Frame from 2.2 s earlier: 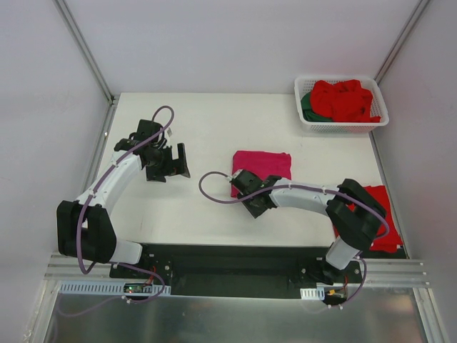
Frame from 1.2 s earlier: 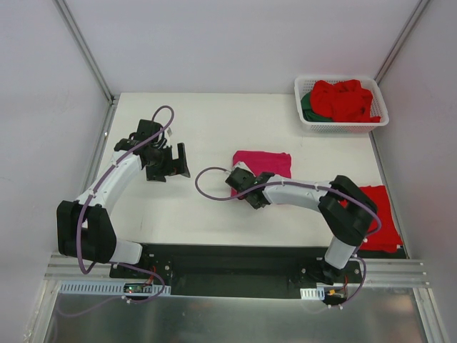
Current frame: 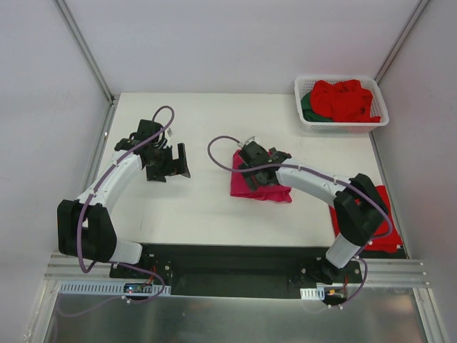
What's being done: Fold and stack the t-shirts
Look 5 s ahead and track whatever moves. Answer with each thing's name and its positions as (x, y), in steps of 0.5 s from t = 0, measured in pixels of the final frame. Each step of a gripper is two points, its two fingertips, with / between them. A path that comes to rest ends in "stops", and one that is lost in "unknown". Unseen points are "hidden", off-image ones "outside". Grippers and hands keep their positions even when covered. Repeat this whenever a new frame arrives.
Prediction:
right gripper: (253, 190)/(275, 183) (251, 180)/(275, 175) (246, 175)/(271, 173) (244, 175)/(268, 172) (258, 191)/(275, 177) (259, 188)/(264, 170) (253, 186)/(257, 169) (250, 180)/(270, 173) (245, 177)/(271, 176) (240, 174)/(265, 174) (240, 176)/(266, 178)

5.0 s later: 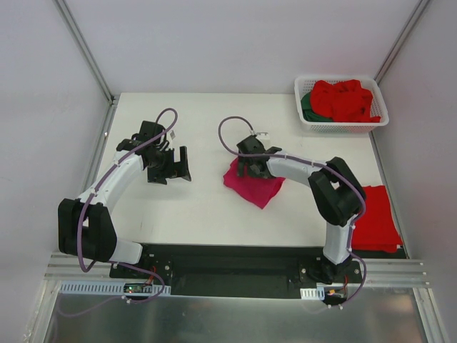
folded pink t-shirt: (257, 177) (251, 171) (247, 176) (243, 181) (241, 185) stops
left gripper: (191, 181)/(166, 184) (191, 181)/(166, 184) (190, 180)/(166, 184) (190, 180)/(165, 183) (190, 179)/(166, 183) (205, 175)/(181, 177) (243, 169)/(220, 163) (256, 178)/(233, 169) (261, 185)/(238, 174) (261, 189)/(238, 178) (254, 190)/(231, 182)
right gripper: (240, 177)/(266, 178) (238, 175)/(262, 168) (234, 181)/(257, 172) (231, 187)/(253, 177) (233, 189)/(254, 179) (259, 188)/(282, 181) (303, 198)/(327, 199) (321, 202)/(344, 210) (336, 203)/(356, 218) (344, 203)/(362, 222) (343, 201)/(361, 221)

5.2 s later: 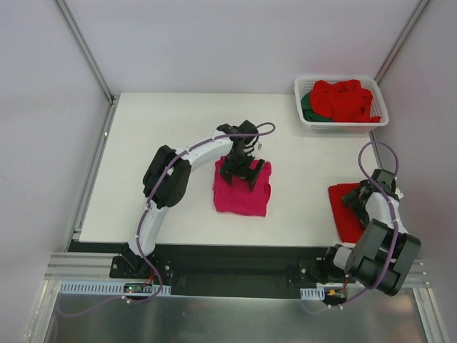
folded pink t-shirt: (242, 187) (230, 187) (217, 188) (205, 190) (200, 191) (200, 191) (200, 191) (195, 191) (182, 191) (170, 191) (170, 191)
folded red t-shirt: (364, 214) (351, 201) (334, 185) (310, 172) (295, 170) (294, 171) (294, 171) (289, 169) (274, 163) (254, 158) (240, 161)
left gripper: (252, 191)/(229, 183) (241, 190)/(218, 185) (228, 191)/(204, 189) (212, 194)/(187, 193) (209, 194)/(184, 192) (213, 192)/(189, 189) (215, 195)/(191, 192) (210, 197)/(186, 194) (197, 196)/(171, 195) (183, 196)/(157, 197) (181, 196)/(154, 197)
right gripper: (343, 201)/(361, 220) (331, 191)/(351, 211) (317, 180)/(338, 200) (286, 169)/(308, 183) (274, 167)/(297, 177) (284, 169)/(309, 173) (282, 169)/(307, 173) (277, 167)/(302, 170) (262, 161)/(287, 164) (241, 158)/(266, 158) (226, 163)/(251, 160)

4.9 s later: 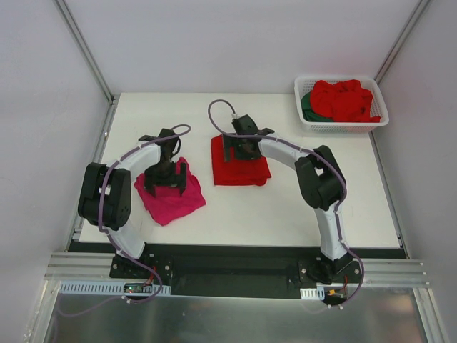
left gripper: (181, 196)/(154, 197) (181, 196)/(155, 197) (175, 196)/(153, 204) (170, 196)/(152, 212) (165, 196)/(150, 217) (158, 194)/(143, 218) (153, 190)/(137, 212) (155, 185)/(139, 206) (157, 181)/(142, 201) (162, 179)/(144, 198) (166, 180)/(146, 199)
right gripper: (226, 161)/(251, 159) (226, 166)/(251, 162) (212, 166)/(233, 164) (198, 167)/(216, 166) (191, 168)/(206, 168) (191, 171)/(206, 172) (190, 173)/(205, 175) (189, 174)/(204, 176) (188, 175)/(202, 177) (183, 176)/(198, 178) (180, 179)/(198, 179)

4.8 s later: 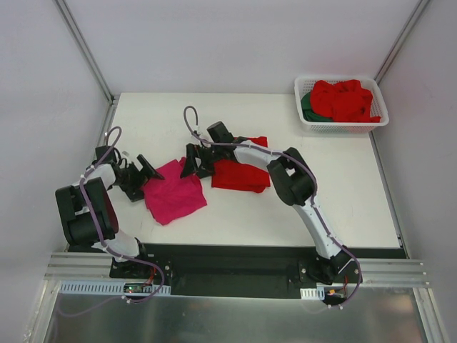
folded pink t-shirt: (173, 191) (176, 193) (179, 195) (179, 194) (180, 190) (181, 184) (184, 177) (188, 169) (196, 160) (213, 155) (231, 150)
left gripper: (164, 179)/(145, 198) (168, 181)/(148, 200) (164, 197)/(156, 201) (164, 196)/(159, 199) (164, 191)/(159, 194) (166, 182)/(160, 185) (169, 176)/(164, 178) (173, 168)/(168, 171) (181, 157)/(175, 159) (199, 151)/(193, 152) (218, 144)/(212, 145)
right gripper: (181, 177)/(198, 178) (179, 182)/(198, 180) (186, 186)/(194, 184) (189, 187)/(193, 186) (191, 182)/(195, 181) (195, 178)/(198, 177) (199, 172)/(203, 172) (205, 164)/(208, 165) (214, 156)/(217, 158) (231, 153)/(235, 155) (250, 150)/(253, 152)

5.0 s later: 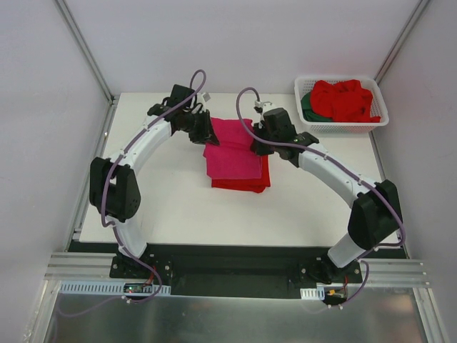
folded pink t-shirt: (233, 149) (239, 152) (241, 153) (240, 153) (240, 155) stops
left gripper: (219, 144)/(214, 144) (226, 145)/(221, 146) (230, 146)/(224, 146) (227, 146)/(220, 146) (225, 145)/(211, 145) (223, 143)/(203, 145) (218, 146)/(195, 147) (216, 151)/(192, 152) (217, 154)/(193, 154) stops
right gripper: (251, 149)/(255, 152) (257, 152)/(261, 155) (259, 153)/(263, 156) (257, 154)/(263, 156) (258, 158)/(268, 158) (259, 162)/(274, 160) (256, 160)/(269, 160) (253, 158)/(263, 160) (252, 157)/(260, 159) (253, 157)/(258, 159) (256, 156)/(260, 158)

